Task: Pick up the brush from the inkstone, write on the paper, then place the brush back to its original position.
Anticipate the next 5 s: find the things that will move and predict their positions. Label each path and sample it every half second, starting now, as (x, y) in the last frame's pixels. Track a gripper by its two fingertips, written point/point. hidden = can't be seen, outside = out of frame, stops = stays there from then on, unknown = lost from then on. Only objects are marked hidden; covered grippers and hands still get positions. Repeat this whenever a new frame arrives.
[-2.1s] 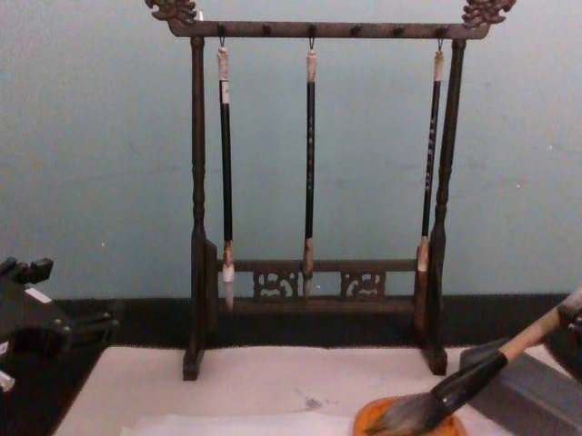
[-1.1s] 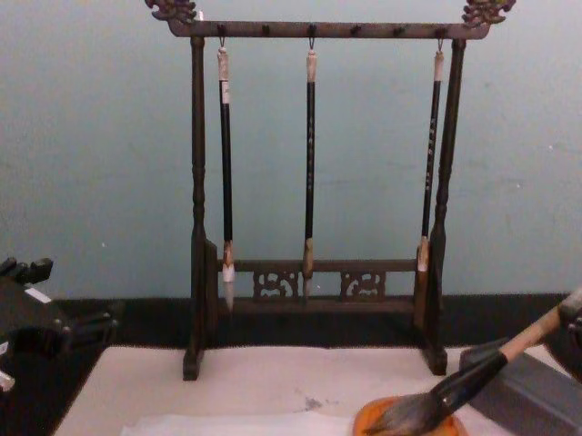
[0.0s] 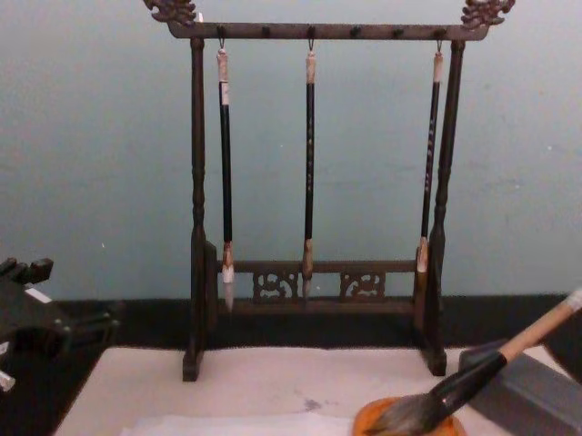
large wooden calligraphy brush: (475, 372) (475, 372) (475, 372) (475, 372) (475, 373) (475, 373) (476, 362) (454, 304) (426, 235) (377, 252) (382, 322)
right gripper: outside outside (580, 312)/(548, 275) (580, 309)/(535, 273) (579, 310)/(539, 283) (565, 306)/(546, 292) (558, 286)/(544, 276) (520, 207)/(508, 197) (474, 114)/(465, 104) (369, 96)/(379, 92) (357, 174)/(368, 171)

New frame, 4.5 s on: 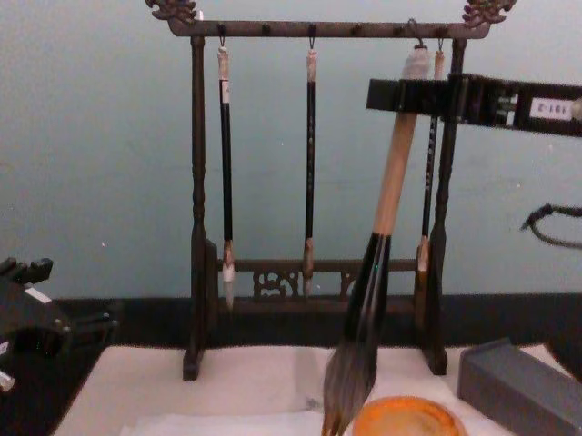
large wooden calligraphy brush: (377, 252) (382, 322) (406, 370) (425, 373) (422, 341) (408, 345) (391, 358) (404, 361) (406, 342) (399, 334) (391, 328)
right gripper: (369, 96)/(379, 92) (357, 174)/(368, 171) (377, 228)/(392, 223) (397, 233)/(414, 227) (397, 198)/(413, 193) (384, 204)/(400, 199) (369, 220)/(385, 216) (387, 224)/(404, 219) (388, 203)/(405, 199) (380, 194)/(397, 189) (370, 187)/(387, 183)

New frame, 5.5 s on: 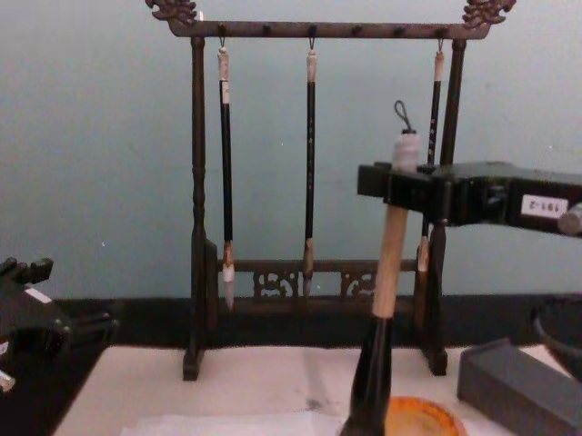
large wooden calligraphy brush: (382, 322) (434, 324) (486, 325) (473, 354) (464, 362) stops
right gripper: (359, 181)/(376, 176) (467, 206)/(468, 199) (574, 231)/(560, 222) (567, 275)/(551, 267) (553, 283)/(537, 276) (561, 288)/(533, 273) (569, 292)/(529, 271) (577, 296)/(526, 268) (579, 288)/(539, 263) (580, 280)/(553, 259) (565, 286)/(553, 270)

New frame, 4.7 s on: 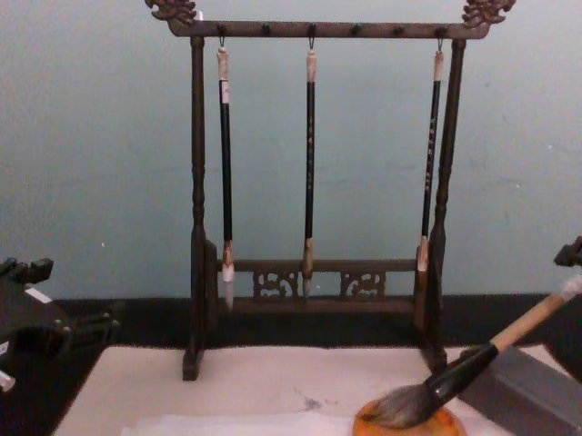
right gripper: (580, 277)/(558, 257) (554, 292)/(550, 278) (534, 325)/(539, 317) stops

